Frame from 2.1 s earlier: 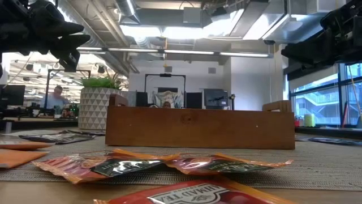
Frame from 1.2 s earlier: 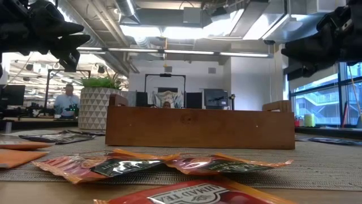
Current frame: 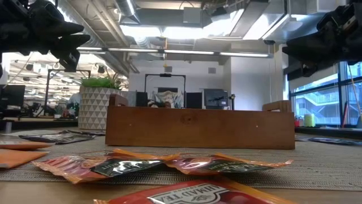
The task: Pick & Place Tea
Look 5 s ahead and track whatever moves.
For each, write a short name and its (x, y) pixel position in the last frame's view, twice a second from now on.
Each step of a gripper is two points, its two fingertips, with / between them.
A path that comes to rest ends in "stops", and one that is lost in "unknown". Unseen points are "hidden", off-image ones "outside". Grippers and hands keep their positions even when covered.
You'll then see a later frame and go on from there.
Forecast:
robot's left gripper: (89, 37)/(83, 29) (89, 37)/(83, 29) (97, 50)/(94, 43) (109, 51)/(107, 44) (130, 45)/(128, 39) (161, 54)/(161, 49) (181, 61)/(181, 56) stops
robot's right gripper: (286, 43)/(282, 49) (286, 40)/(279, 53) (285, 40)/(277, 56) (279, 49)/(277, 63) (279, 48)/(277, 63) (273, 53)/(274, 65) (292, 91)/(295, 95) (333, 124)/(334, 121) (341, 143)/(341, 139) stops

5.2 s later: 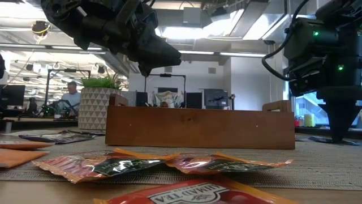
purple blackcurrant tea packet: (334, 141) (314, 140) (294, 138) (284, 138) (281, 138) (276, 138) (274, 136) stops
wooden box: (200, 126) (190, 125) (179, 125) (170, 125) (167, 125) stops
grey woven table mat: (184, 159) (180, 159) (176, 160) (172, 160) stops
orange-edged peach tea packet: (102, 165) (83, 167) (64, 168) (49, 169) (46, 170) (42, 170) stops
orange-edged peach tea packet: (223, 164) (211, 164) (199, 164) (187, 164) (185, 164) (182, 164) stops
robot's left gripper: (181, 62)/(181, 56) (181, 62)/(181, 57) (185, 63)/(185, 57) (232, 91)/(233, 89) (255, 104)/(255, 104) (261, 128)/(261, 128) (256, 135)/(256, 135) (254, 137)/(254, 137) stops
robot's right gripper: (338, 142)/(338, 140) (336, 141)/(336, 141) (298, 143)/(298, 143) (286, 140)/(286, 140) (281, 139)/(280, 138) (278, 137)/(278, 137) (270, 133)/(269, 133) (267, 120)/(266, 120) (275, 113)/(271, 113) (305, 118)/(309, 116) (292, 103)/(306, 113)

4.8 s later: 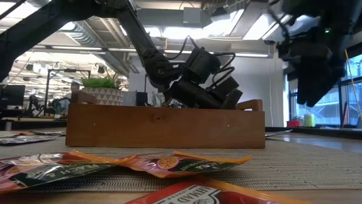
purple blackcurrant tea packet: (273, 135) (273, 135) (273, 135) (273, 135) (273, 135) (273, 135) (273, 135) (273, 134) (271, 130) (266, 92) (273, 98)
robot's left gripper: (254, 138)/(254, 138) (254, 138)/(254, 138) (254, 138)/(254, 138) (254, 138)/(254, 138) (254, 138)/(254, 138) (254, 138)/(254, 138) (254, 137)/(254, 137) (254, 137)/(254, 137) (256, 116)/(256, 116) (237, 92)/(237, 92) (241, 87)/(243, 85)
robot's right gripper: (301, 103)/(311, 106) (284, 109)/(300, 126) (286, 121)/(303, 137) (281, 125)/(298, 141) (276, 125)/(294, 142) (280, 129)/(290, 139) (278, 129)/(284, 135) (282, 132)/(284, 134) (278, 124)/(278, 125) (271, 75)/(271, 75) (276, 88)/(276, 88)

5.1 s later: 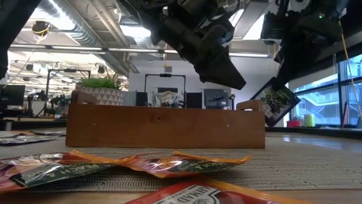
purple blackcurrant tea packet: (275, 102) (257, 93) (241, 74) (224, 56) (208, 37) (205, 38) (204, 39) (210, 47) (217, 58) (222, 86) (220, 89)
robot's left gripper: (241, 87)/(244, 85) (243, 87)/(247, 84) (242, 87)/(244, 86) (230, 86)/(230, 86) (202, 37)/(202, 37) (199, 40)/(199, 40) (199, 40)/(199, 40) (199, 40)/(199, 40) (194, 56)/(195, 54) (193, 58)/(194, 56) (193, 59)/(194, 57)
robot's right gripper: (275, 88)/(275, 88) (260, 80)/(260, 80) (255, 77)/(255, 77) (272, 77)/(270, 79) (246, 42)/(244, 46) (223, 18)/(220, 26) (209, 26)/(207, 34) (207, 34)/(207, 35) (221, 53)/(221, 53) (225, 85)/(225, 85) (225, 76)/(224, 76)

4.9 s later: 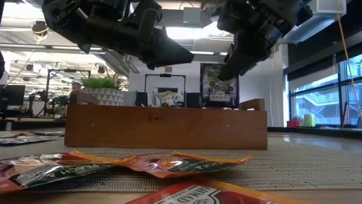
purple blackcurrant tea packet: (219, 86) (220, 100) (220, 106) (221, 112) stops
robot's left gripper: (193, 59)/(194, 57) (192, 60)/(194, 58) (192, 60)/(193, 58) (192, 60)/(194, 58) (191, 72)/(193, 69) (215, 103)/(217, 101) (223, 121)/(226, 119) (224, 123)/(226, 122) (227, 133)/(229, 132) (224, 135)/(227, 134) (224, 136)/(226, 135)
robot's right gripper: (223, 77)/(222, 77) (223, 94)/(222, 95) (222, 102)/(222, 103) (224, 98)/(221, 100) (252, 91)/(249, 95) (257, 111)/(259, 116) (250, 109)/(253, 113) (249, 109)/(251, 112) (247, 108)/(250, 111) (249, 109)/(255, 115) (253, 109)/(265, 120)

